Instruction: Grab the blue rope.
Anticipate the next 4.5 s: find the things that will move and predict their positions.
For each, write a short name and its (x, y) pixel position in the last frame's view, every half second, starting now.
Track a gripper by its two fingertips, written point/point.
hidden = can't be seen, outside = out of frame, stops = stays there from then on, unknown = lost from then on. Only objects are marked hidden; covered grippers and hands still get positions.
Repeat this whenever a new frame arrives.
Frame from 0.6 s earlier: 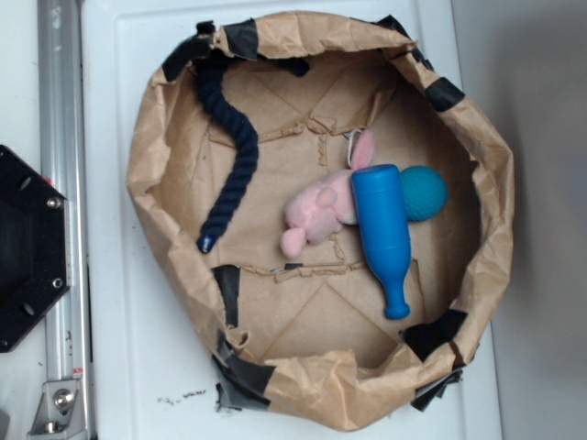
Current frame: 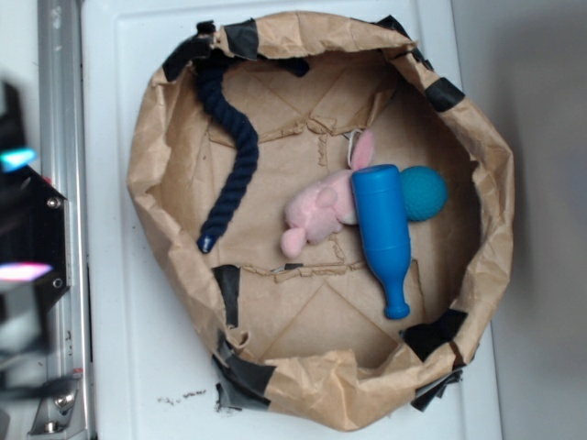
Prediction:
dark blue rope: (233, 134) (233, 134) (233, 134) (237, 125) (240, 119) (239, 129) (243, 125) (254, 118) (270, 109) (292, 104)
brown paper bag: (321, 216) (321, 216) (321, 215) (327, 211) (330, 209) (324, 213) (327, 211) (327, 211) (325, 212) (322, 214)
black robot gripper: outside outside (244, 165)/(248, 92) (239, 144)/(240, 73) (249, 130)/(248, 64) (226, 150)/(259, 87) (228, 137)/(261, 82) (239, 121)/(268, 78) (255, 101)/(278, 75) (277, 87)/(296, 71)

